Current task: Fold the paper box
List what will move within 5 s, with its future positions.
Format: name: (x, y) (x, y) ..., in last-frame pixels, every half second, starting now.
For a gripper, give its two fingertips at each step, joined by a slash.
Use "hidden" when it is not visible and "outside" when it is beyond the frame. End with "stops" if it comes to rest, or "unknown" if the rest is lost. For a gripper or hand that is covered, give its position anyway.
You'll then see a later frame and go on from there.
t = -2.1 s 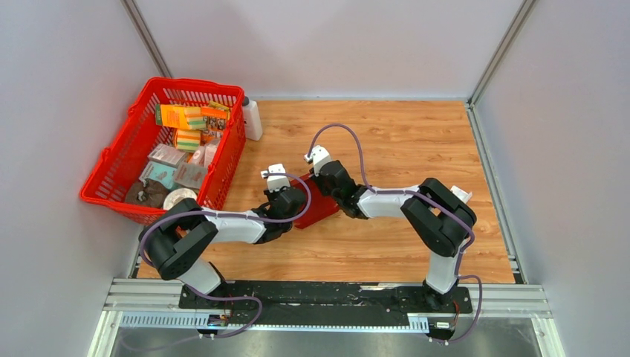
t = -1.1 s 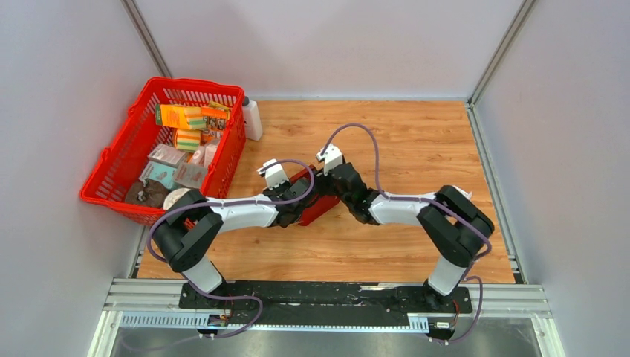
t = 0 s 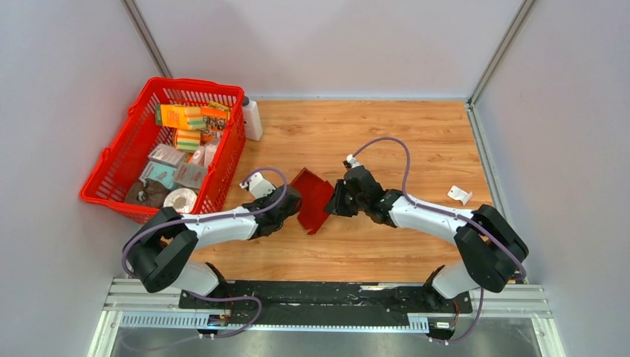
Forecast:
red paper box: (312, 199) (337, 192) (348, 206) (338, 224) (338, 223) (337, 222) (337, 222) (335, 217) (332, 214) (323, 210) (313, 209)
robot's left gripper: (288, 203)/(289, 202) (302, 220)/(310, 218) (293, 217)/(301, 219) (292, 221)/(302, 223) (308, 215)/(317, 218) (309, 221)/(317, 223) (313, 221)/(313, 221) (310, 221)/(310, 221) (309, 220)/(309, 220) (298, 220)/(298, 220) (292, 220)/(292, 220)
robot's right gripper: (325, 209)/(326, 210) (355, 201)/(355, 201) (369, 206)/(369, 206) (347, 205)/(359, 189) (368, 221)/(389, 218) (350, 230)/(364, 230) (353, 232)/(363, 234) (353, 228)/(363, 230) (346, 224)/(355, 224) (338, 213)/(338, 213) (331, 219)/(333, 219)

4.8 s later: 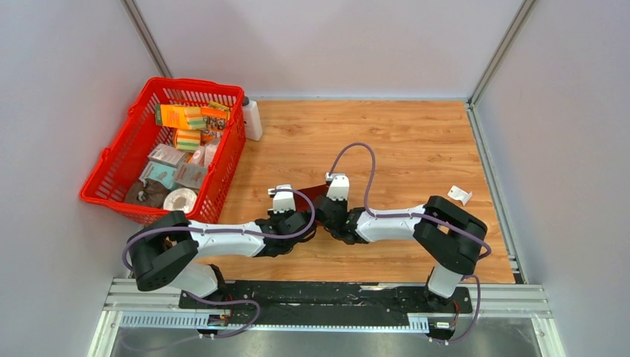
small white packet: (460, 194) (460, 194) (460, 194) (460, 194) (459, 194) (453, 193) (447, 191) (441, 183) (369, 162) (306, 207) (307, 218)
robot's left gripper: (289, 219)/(289, 219) (293, 221)/(293, 221) (284, 221)/(301, 220) (286, 216)/(305, 217) (290, 220)/(305, 223) (293, 218)/(308, 221) (290, 218)/(305, 221) (289, 219)/(304, 221) (274, 219)/(289, 220) (269, 226)/(281, 226) (271, 227)/(287, 226)
robot's right gripper: (329, 211)/(329, 211) (324, 218)/(336, 216) (367, 182)/(395, 186) (434, 170)/(453, 191) (457, 181)/(471, 203) (463, 187)/(466, 192) (453, 186)/(463, 201) (448, 189)/(448, 189) (373, 162)/(373, 162) (310, 206)/(310, 206) (316, 210)/(322, 207)

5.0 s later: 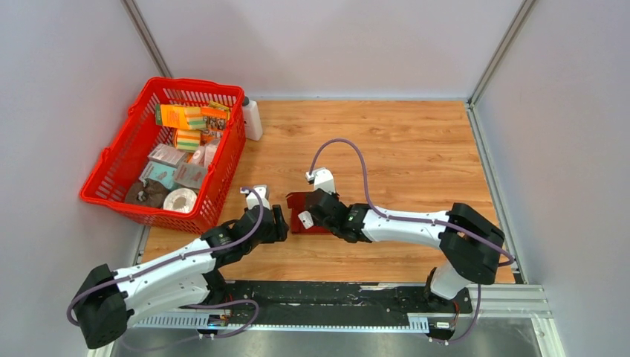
robot's left gripper: (272, 226)/(287, 226) (283, 224)/(294, 223) (292, 219)/(292, 219) (293, 214)/(293, 214) (278, 221)/(290, 222) (264, 207)/(278, 209) (273, 197)/(287, 203) (284, 197)/(288, 199) (287, 196)/(287, 196) (290, 193)/(290, 193) (294, 202)/(294, 202)
robot's right gripper: (315, 211)/(326, 207) (328, 203)/(344, 198) (327, 203)/(342, 198) (331, 202)/(347, 198) (336, 200)/(352, 198) (327, 202)/(344, 198) (324, 202)/(337, 196) (324, 201)/(329, 198) (328, 199)/(328, 199) (329, 199)/(329, 199) (332, 207)/(332, 207)

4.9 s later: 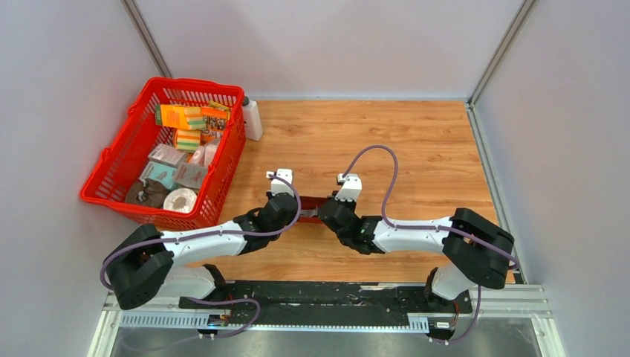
red paper box: (309, 210) (310, 217) (310, 217) (310, 219) (310, 222) (311, 220) (311, 221) stops
robot's left gripper: (293, 200)/(293, 200) (292, 207)/(292, 207) (291, 209)/(291, 209) (291, 211)/(291, 211) (291, 214)/(291, 214) (291, 218)/(291, 218) (283, 230)/(292, 231) (272, 214)/(288, 214) (286, 219)/(296, 220) (286, 226)/(295, 227) (282, 222)/(298, 223)
robot's right gripper: (331, 205)/(331, 205) (330, 213)/(333, 213) (317, 224)/(335, 222) (328, 225)/(352, 226) (323, 205)/(340, 215) (323, 217)/(329, 221) (326, 223)/(331, 226) (330, 223)/(336, 225) (330, 225)/(339, 227) (324, 225)/(336, 227) (326, 225)/(330, 226)

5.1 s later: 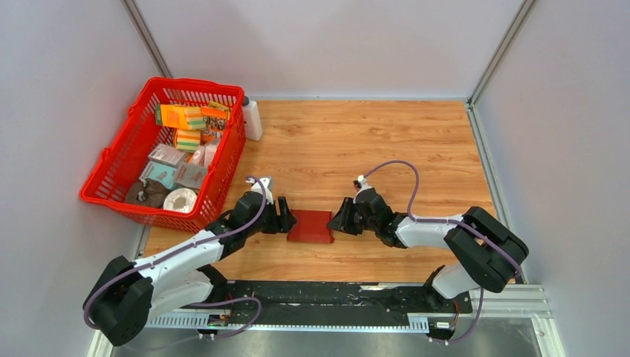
red paper box: (310, 226) (314, 226) (316, 226) (318, 223) (314, 222) (310, 222) (306, 222) (308, 229) (310, 225) (312, 226) (325, 232)
robot's left gripper: (280, 220)/(296, 220) (285, 222)/(301, 220) (290, 227)/(304, 222) (299, 228)/(311, 223) (303, 220)/(308, 217) (297, 217)/(301, 215) (297, 223)/(301, 221) (295, 231)/(299, 228) (299, 226)/(302, 222) (284, 221)/(293, 215) (285, 216)/(296, 219)
robot's right gripper: (328, 225)/(332, 225) (333, 222)/(335, 223) (335, 219)/(337, 220) (337, 217)/(339, 219) (333, 219)/(339, 222) (319, 226)/(343, 217) (312, 240)/(333, 219) (299, 245)/(315, 224) (307, 233)/(316, 224) (316, 224)/(322, 218) (317, 231)/(322, 227)

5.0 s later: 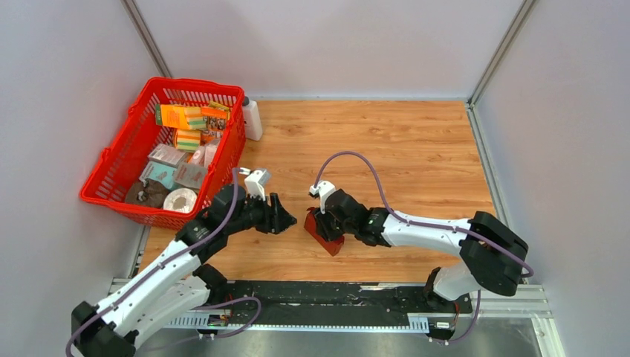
robot's left gripper: (285, 217)/(296, 219) (300, 203)/(307, 206) (308, 206)/(313, 210) (313, 213)/(314, 213) (314, 211)/(317, 213) (315, 210)/(317, 211) (315, 211)/(317, 212) (313, 212)/(313, 212) stops
robot's right gripper: (317, 231)/(322, 227) (317, 235)/(322, 231) (317, 235)/(321, 231) (317, 235)/(321, 232) (317, 236)/(321, 232) (317, 236)/(321, 232) (317, 236)/(321, 232) (317, 235)/(321, 231) (318, 232)/(322, 228) (315, 227)/(335, 218) (343, 241)/(355, 238)

